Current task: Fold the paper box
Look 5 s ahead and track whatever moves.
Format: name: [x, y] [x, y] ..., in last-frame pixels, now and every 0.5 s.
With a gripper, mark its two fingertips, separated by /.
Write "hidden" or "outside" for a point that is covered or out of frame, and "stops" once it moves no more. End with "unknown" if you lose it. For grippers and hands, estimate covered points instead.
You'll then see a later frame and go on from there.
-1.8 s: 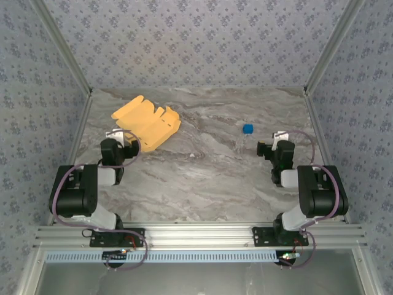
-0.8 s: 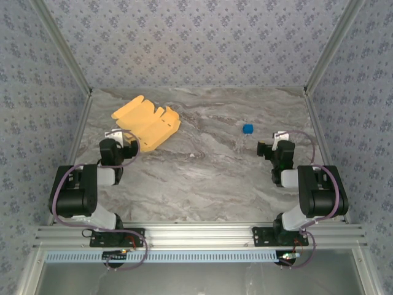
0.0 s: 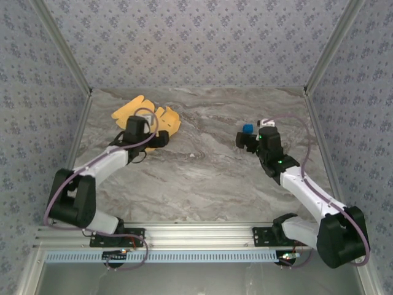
yellow paper box blank: [147, 124] [147, 124] [134, 131] [148, 115] [148, 115] [144, 119] [147, 121] [161, 132] [189, 136] [212, 126] [216, 130]
robot's left gripper: [147, 136]/[165, 135] [151, 142]/[166, 145] [158, 144]/[159, 144] [162, 120]/[162, 120] [155, 111]/[155, 111] [149, 106]/[149, 106] [149, 108]/[149, 108] [150, 107]/[153, 99] [139, 108]/[156, 101] [155, 121]/[172, 127] [162, 118]/[179, 124]
robot's right gripper: [242, 134]/[263, 137] [235, 139]/[256, 141] [230, 137]/[250, 140] [210, 140]/[227, 136] [183, 145]/[198, 131] [160, 144]/[177, 126] [165, 125]/[174, 118] [185, 123]/[185, 123] [226, 114]/[226, 114] [242, 120]/[242, 120] [240, 122]/[240, 123]

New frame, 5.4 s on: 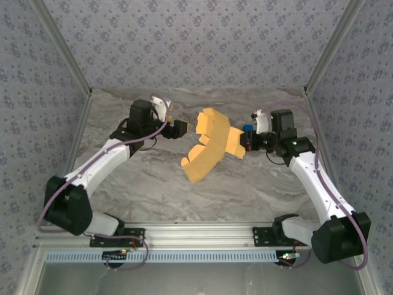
yellow paper box blank: [212, 143] [212, 145] [213, 146] [215, 141] [212, 141] [210, 145] [209, 146] [209, 147] [208, 149] [207, 156] [206, 161]
robot's left gripper: [172, 119]/[187, 124] [188, 126]/[198, 130] [197, 126]/[200, 127] [193, 125]/[193, 125] [185, 126]/[185, 126] [184, 126]/[184, 126] [184, 127]/[184, 127] [184, 127]/[184, 127] [181, 124]/[183, 127] [169, 131]/[177, 135] [174, 136]/[183, 142]
robot's right gripper: [239, 139]/[239, 138] [239, 141]/[240, 140] [239, 140]/[240, 140] [241, 139]/[249, 137] [229, 125]/[246, 113] [222, 129]/[230, 116] [222, 127]/[224, 120] [223, 123]/[224, 121] [222, 126]/[222, 125] [221, 135]/[221, 135] [219, 139]/[220, 139]

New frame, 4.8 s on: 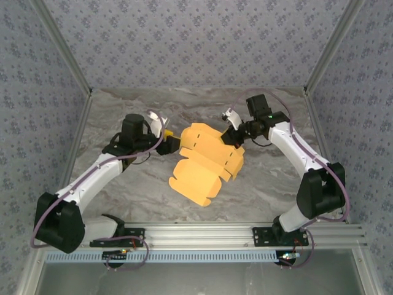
yellow paper box blank: [206, 161] [206, 162] [208, 160] [208, 162] [207, 163] [207, 161] [208, 163] [212, 169] [215, 169] [218, 167] [220, 166]
robot's left gripper: [173, 134]/[181, 140] [179, 140]/[187, 146] [188, 141]/[190, 143] [189, 144]/[189, 144] [188, 142]/[188, 142] [189, 140]/[189, 140] [188, 140]/[188, 140] [171, 136]/[177, 137] [201, 161]/[207, 165] [212, 163]/[217, 167] [216, 165]/[219, 168]
robot's right gripper: [220, 139]/[220, 139] [220, 139]/[220, 139] [222, 139]/[222, 139] [224, 139]/[225, 139] [223, 137]/[223, 136] [223, 135]/[223, 134] [222, 136]/[223, 136] [226, 151]/[227, 151] [238, 149]/[238, 149] stops

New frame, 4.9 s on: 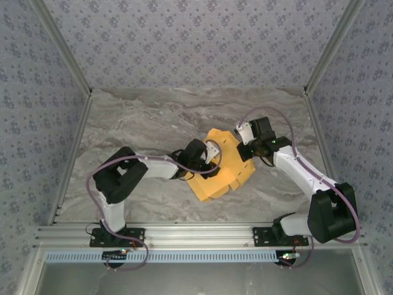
robot's left gripper: [215, 165]/[219, 169] [219, 164]/[222, 166] [223, 163]/[225, 165] [223, 161]/[225, 162] [222, 160]/[224, 162] [221, 160]/[223, 162] [217, 162]/[221, 165] [199, 155]/[205, 159] [172, 143]/[180, 144] [171, 148]/[179, 148] [172, 148]/[181, 149]
robot's right gripper: [240, 148]/[240, 148] [241, 148]/[241, 148] [240, 149]/[241, 149] [236, 151]/[237, 151] [231, 154]/[232, 154] [228, 156]/[228, 156] [232, 153]/[232, 153] [232, 146]/[232, 146] [226, 143]/[226, 142] stops

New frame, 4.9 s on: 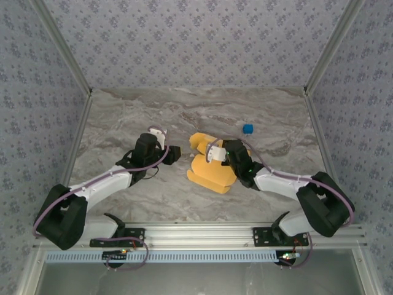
yellow paper box blank: [217, 162] [215, 159] [213, 159] [213, 158] [213, 157] [213, 156] [213, 156] [213, 156] [214, 156] [211, 158] [208, 160]
robot's left gripper: [171, 148]/[179, 149] [184, 148]/[191, 153] [194, 144]/[201, 150] [194, 141]/[201, 145] [189, 139]/[197, 143] [195, 143]/[201, 147] [202, 148]/[207, 152] [203, 147]/[208, 150] [193, 146]/[200, 151] [203, 140]/[209, 145] [200, 130]/[206, 133]
robot's right gripper: [224, 142]/[224, 142] [226, 137]/[226, 136] [230, 141]/[231, 141] [230, 140]/[230, 140] [230, 140]/[230, 140] [231, 139]/[231, 139] [230, 137]/[230, 137] [229, 136]/[229, 136] [232, 138]/[233, 138] [229, 139]/[229, 139] [227, 140]/[227, 140]

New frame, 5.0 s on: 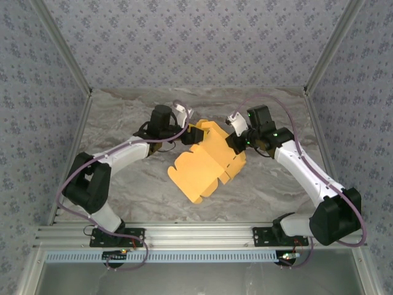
yellow paper box blank: [208, 160] [209, 160] [210, 160] [210, 160] [210, 160] [209, 160] [209, 161] [214, 162] [212, 167] stops
robot's left gripper: [200, 130]/[206, 134] [203, 132]/[209, 136] [196, 123]/[203, 127] [199, 125]/[206, 130] [201, 125]/[208, 130] [207, 130]/[211, 134] [208, 131]/[213, 135] [175, 128]/[183, 132] [163, 138]/[172, 139] [170, 142]/[177, 143] [178, 141]/[184, 144]
robot's right gripper: [227, 140]/[227, 140] [226, 139]/[227, 139] [226, 141]/[226, 141] [225, 140]/[225, 140] [225, 140]/[225, 140] [224, 141]/[225, 140] [224, 140]/[224, 140] [224, 141]/[224, 140] [216, 144]/[216, 144] stops

